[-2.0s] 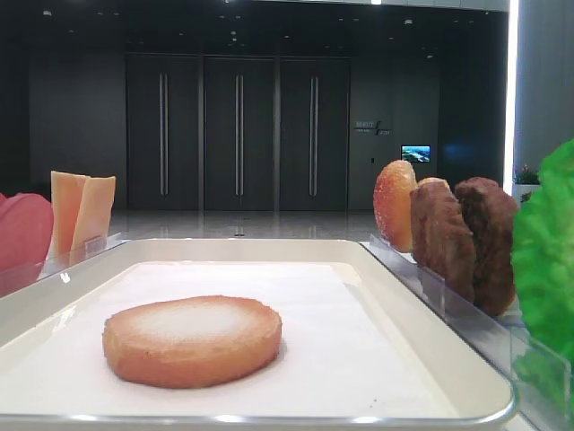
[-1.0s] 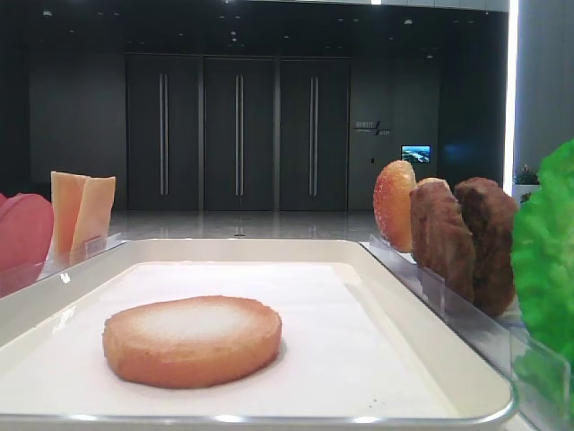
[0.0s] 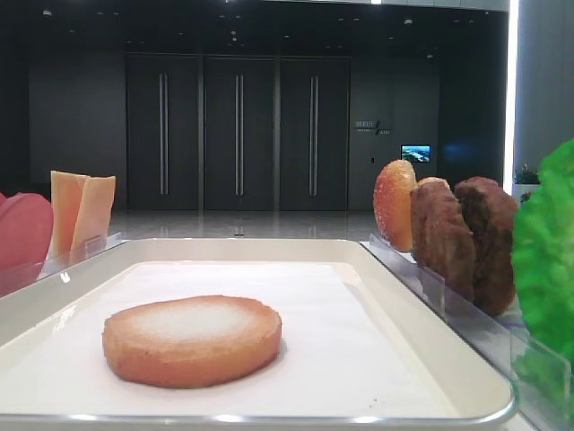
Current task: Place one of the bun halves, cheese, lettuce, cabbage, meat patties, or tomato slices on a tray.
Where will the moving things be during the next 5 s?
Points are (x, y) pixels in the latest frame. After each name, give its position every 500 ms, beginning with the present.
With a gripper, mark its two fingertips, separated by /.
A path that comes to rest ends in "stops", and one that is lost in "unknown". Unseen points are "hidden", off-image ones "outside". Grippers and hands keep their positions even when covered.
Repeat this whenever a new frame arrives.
green lettuce leaf: (570, 251) (570, 251) (570, 251) (570, 251) (570, 251) (565, 246) (562, 235) (561, 190) (538, 100) (430, 61) (191, 49)
robot's right gripper: outside outside outside (562, 40)/outside outside outside outside outside outside outside outside

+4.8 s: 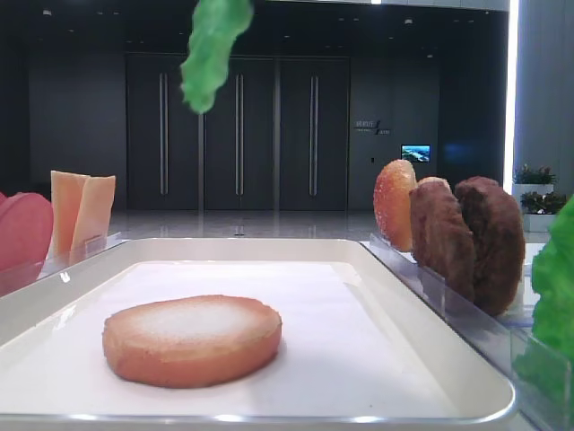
green lettuce leaf: (218, 31) (135, 87) (108, 137) (125, 184) (142, 230) (161, 245) (169, 254) (165, 269) (159, 287) (160, 295) (165, 301)
robot's right gripper: outside outside (190, 116)/(193, 120) (190, 153)/(192, 156) (191, 173)/(194, 176) (207, 188)/(209, 192) (220, 203)/(222, 206) (231, 216)/(233, 219) (213, 235)/(216, 237) (218, 241)/(221, 244) (200, 226)/(241, 264)

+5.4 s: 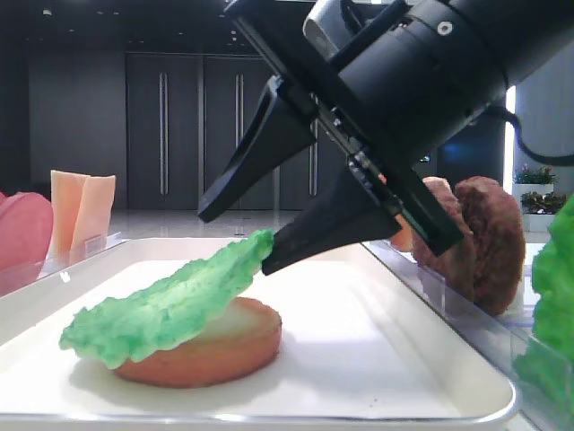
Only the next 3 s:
green lettuce leaf: (169, 305) (174, 311) (179, 318) stops
robot's right gripper: (208, 220)/(253, 259) (263, 163)/(307, 196) (402, 120)/(449, 144) outside outside outside outside

